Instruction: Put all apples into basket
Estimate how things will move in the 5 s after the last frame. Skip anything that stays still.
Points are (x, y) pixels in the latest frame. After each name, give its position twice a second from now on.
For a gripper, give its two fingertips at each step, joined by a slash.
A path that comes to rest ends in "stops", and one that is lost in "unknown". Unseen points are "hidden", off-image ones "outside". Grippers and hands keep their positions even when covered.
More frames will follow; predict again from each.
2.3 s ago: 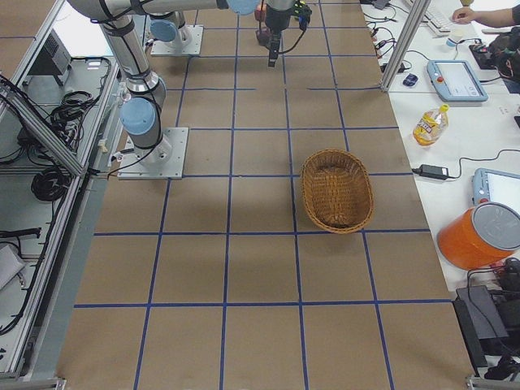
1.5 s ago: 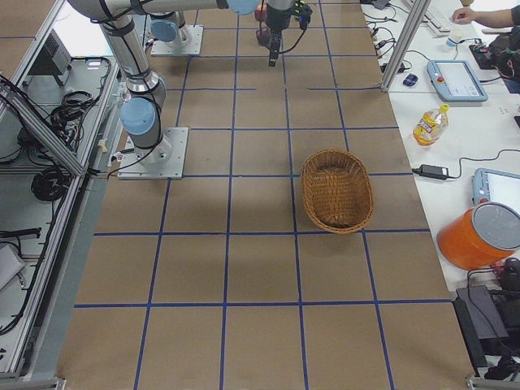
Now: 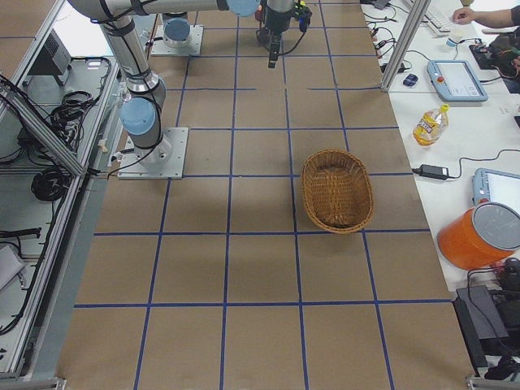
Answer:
dark purple apple: (263, 37) (263, 37) (270, 42) (279, 47) (281, 60) (284, 73) (286, 83) stops
robot's left gripper: (265, 25)/(266, 33) (265, 31)/(267, 39) (270, 30)/(272, 38) (280, 45)/(287, 52) (286, 70)/(298, 75) (283, 77)/(295, 83) (286, 69)/(301, 75) (291, 42)/(303, 49) (286, 19)/(290, 28) (274, 1)/(274, 10) (268, 1)/(267, 10)
robot's right gripper: (272, 51)/(271, 67) (273, 51)/(271, 67) (272, 52)/(271, 68) (272, 52)/(271, 68) (273, 55)/(272, 71) (275, 58)/(274, 74) (277, 61)/(276, 77) (287, 63)/(290, 79) (291, 63)/(297, 78) (285, 64)/(292, 78) (283, 69)/(290, 83)

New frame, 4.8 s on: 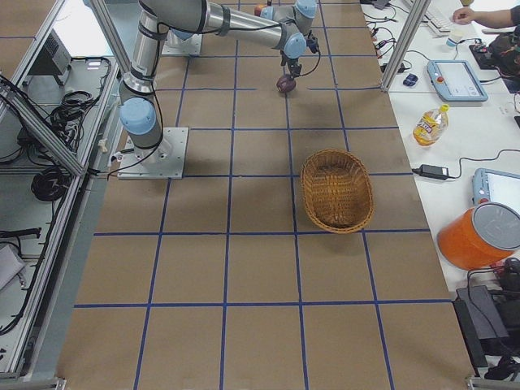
dark purple apple: (286, 83) (286, 83) (286, 83) (295, 92) (311, 109) (328, 126) (337, 152) (341, 187) (343, 212) stops
red apple: (260, 13) (260, 13) (260, 13) (265, 19) (273, 31) (282, 42) (286, 56) (287, 71) (287, 82) stops
robot's left gripper: outside/(269, 6) (266, 7)/(264, 17) (262, 9)/(260, 19) (262, 10)/(260, 18) (272, 15)/(270, 24) (279, 35)/(282, 44) (285, 62)/(294, 69) (280, 77)/(291, 85) (285, 70)/(298, 78) (285, 44)/(295, 53) (281, 12)/(285, 23)
robot's right gripper: (283, 66)/(290, 80) (284, 72)/(291, 86) (283, 77)/(290, 90) (287, 73)/(292, 85) (310, 72)/(313, 86) (334, 99)/(335, 115) (338, 153)/(339, 170) (342, 193)/(344, 211) (344, 203)/(345, 221) (342, 201)/(342, 222) (342, 169)/(343, 190)

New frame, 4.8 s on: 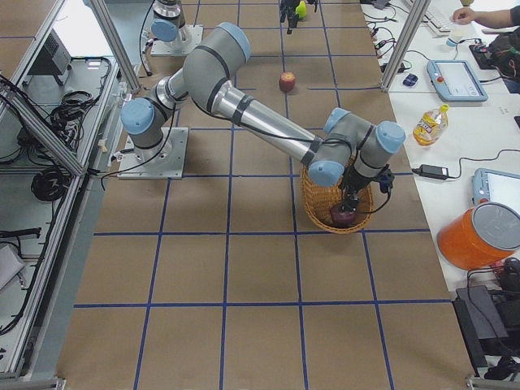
red apple: (287, 82) (287, 82) (287, 82) (287, 82) (287, 82) (287, 82) (287, 82) (288, 81) (289, 80) (306, 99) (323, 118)
robot's left gripper: (282, 23)/(289, 33) (279, 0)/(281, 11) outside outside/(294, 3) outside/(297, 9) (300, 3)/(298, 13) (300, 7)/(298, 17) (300, 6)/(299, 15) (299, 13)/(298, 22) (294, 30)/(296, 40) (292, 56)/(298, 66)
robot's right gripper: (341, 189)/(341, 210) (337, 130)/(338, 150) (327, 77)/(327, 96) (313, 58)/(312, 73) (301, 61)/(299, 74) (293, 66)/(291, 79) (290, 70)/(288, 82) (287, 75)/(285, 87) (291, 74)/(290, 84) (313, 72)/(309, 84) (332, 98)/(328, 111)

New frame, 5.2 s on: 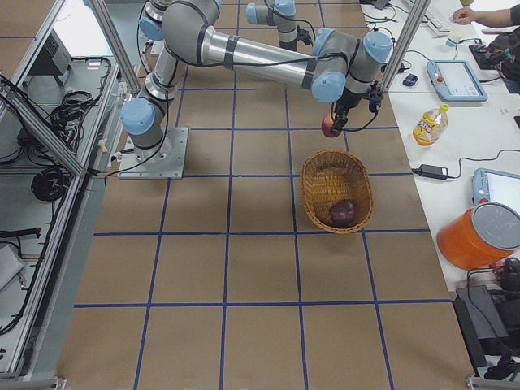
red apple: (331, 126) (332, 152) (334, 177) (335, 190) stops
robot's left gripper: (287, 66)/(294, 76) (280, 76)/(287, 85) (281, 68)/(290, 78) (279, 38)/(285, 49) (269, 3)/(269, 14) outside outside outside stops
robot's right gripper: (334, 118)/(332, 132) (335, 161)/(338, 176) (337, 181)/(340, 196) (335, 183)/(338, 198) (335, 174)/(339, 194) (330, 128)/(333, 147) (313, 75)/(316, 92) (295, 60)/(297, 74) (288, 61)/(291, 76) (284, 67)/(288, 81) (283, 71)/(287, 85)

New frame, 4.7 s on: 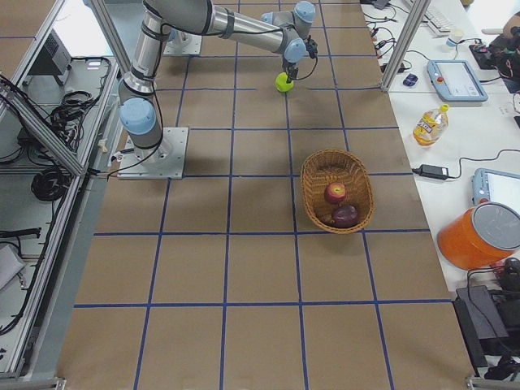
green apple: (284, 82) (285, 80) (286, 77) (296, 90) (312, 115) (329, 141) (334, 159) (329, 170) stops
robot's right gripper: (284, 68)/(288, 82) (282, 72)/(286, 86) (283, 73)/(286, 86) (299, 63)/(301, 77) (328, 73)/(328, 89) (338, 125)/(340, 142) (336, 151)/(338, 169) (331, 155)/(333, 174) (329, 133)/(331, 153) (306, 76)/(307, 96) (294, 56)/(295, 73)

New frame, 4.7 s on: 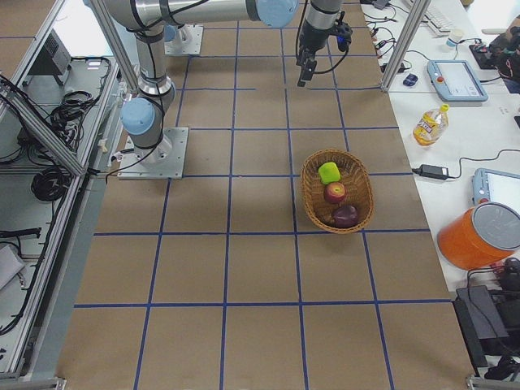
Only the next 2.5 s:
robot's right gripper: (299, 66)/(300, 85) (292, 55)/(292, 72) (281, 56)/(281, 72) (278, 54)/(277, 69) stops

